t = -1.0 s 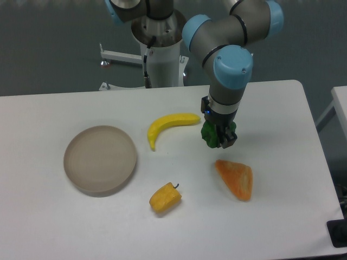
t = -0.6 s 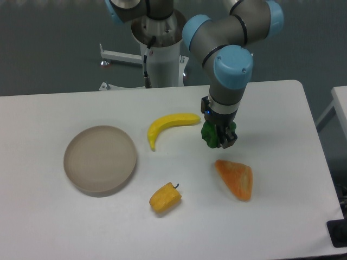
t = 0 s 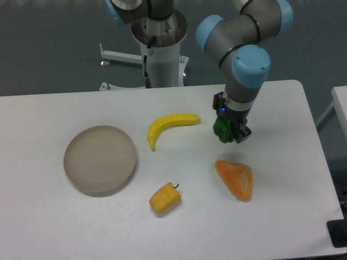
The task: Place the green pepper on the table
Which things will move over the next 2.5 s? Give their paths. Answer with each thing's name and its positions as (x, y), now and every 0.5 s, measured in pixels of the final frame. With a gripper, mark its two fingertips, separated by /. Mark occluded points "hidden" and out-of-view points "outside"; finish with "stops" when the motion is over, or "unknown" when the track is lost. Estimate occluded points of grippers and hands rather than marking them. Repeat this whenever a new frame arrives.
green pepper: (227, 129) (233, 125) (238, 120) (237, 123) (236, 126) (236, 126)
gripper: (225, 134)/(223, 131) (245, 124)/(243, 121) (241, 123)/(239, 119) (245, 131)/(234, 111) (252, 132)/(238, 110) (245, 129)/(232, 104)

